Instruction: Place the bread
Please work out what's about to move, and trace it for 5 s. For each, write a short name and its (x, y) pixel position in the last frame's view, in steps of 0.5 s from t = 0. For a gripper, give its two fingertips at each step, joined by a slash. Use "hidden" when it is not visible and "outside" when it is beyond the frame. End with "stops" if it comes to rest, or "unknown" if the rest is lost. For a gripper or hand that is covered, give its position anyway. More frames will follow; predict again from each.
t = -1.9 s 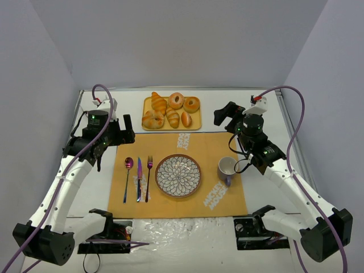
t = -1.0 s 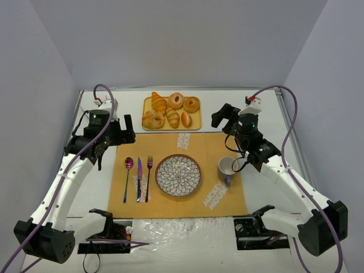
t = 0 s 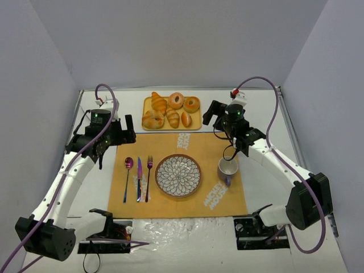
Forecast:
metal tongs: (99, 118) (99, 118) (99, 118) (99, 118) (99, 118) (99, 118) (99, 118) (99, 118) (97, 119) (102, 119) (96, 103)
left gripper: (116, 118)/(129, 115) (102, 113)/(113, 109) (92, 107)/(103, 101) (94, 109)/(106, 104) (94, 110)/(105, 105) (93, 108)/(103, 103) (92, 106)/(103, 101) (92, 105)/(103, 100) (93, 104)/(99, 101) (98, 104)/(104, 102) (94, 89)/(100, 87)

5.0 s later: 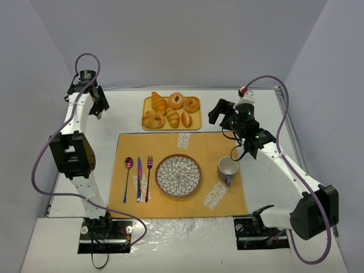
large round twisted bread: (153, 119) (153, 119) (153, 119) (153, 119) (153, 119) (153, 119) (153, 119) (152, 118) (152, 116) (158, 116) (173, 142)
metal tongs: (96, 102) (106, 104) (124, 114) (135, 120) (140, 123) (143, 124) (144, 125) (142, 124) (141, 123) (141, 125) (149, 147)
left gripper: (93, 88)/(100, 86) (103, 89)/(110, 87) (119, 96)/(125, 95) (130, 100)/(136, 100) (136, 102)/(142, 103) (140, 104)/(146, 106) (141, 105)/(147, 106) (140, 103)/(145, 105) (138, 102)/(143, 103) (136, 105)/(142, 106) (145, 128)/(150, 130)

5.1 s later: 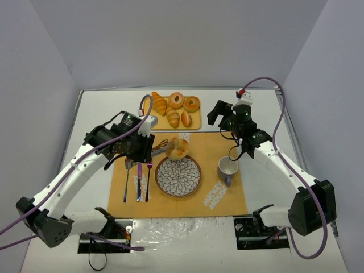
large round twisted bread: (177, 148) (180, 162) (182, 172) (183, 175) (182, 174) (182, 174) (182, 175) stops
metal tongs: (151, 153) (152, 166) (154, 173) (155, 176) (155, 176) (155, 176) (155, 176) (156, 176) (154, 172) (149, 159) (139, 143)
left gripper: (147, 134)/(152, 136) (150, 145)/(155, 148) (153, 153)/(158, 156) (154, 155)/(159, 159) (154, 155)/(159, 159) (154, 155)/(159, 159) (154, 155)/(160, 159) (153, 155)/(162, 160) (151, 151)/(160, 155) (146, 139)/(155, 143) (133, 122)/(142, 124)

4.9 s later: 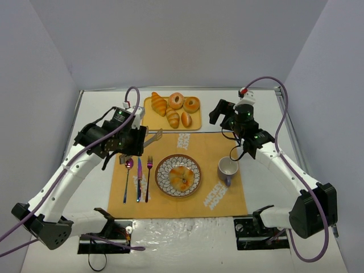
metal tongs: (140, 146) (132, 131) (123, 120) (115, 114) (106, 108) (100, 106) (98, 110) (99, 117) (100, 121) stops
left gripper: (135, 124)/(144, 126) (123, 111)/(132, 111) (112, 100)/(121, 99) (104, 96)/(112, 93) (95, 92)/(103, 88) (91, 91)/(98, 87) (92, 98)/(99, 94) (92, 103)/(100, 99) (93, 107)/(103, 102) stops

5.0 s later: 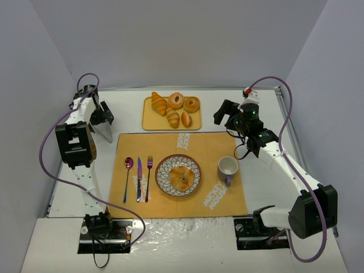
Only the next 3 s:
left gripper: (92, 107)/(103, 101) (96, 103)/(107, 99) (119, 102)/(130, 99) (130, 109)/(142, 107) (131, 112)/(143, 110) stops

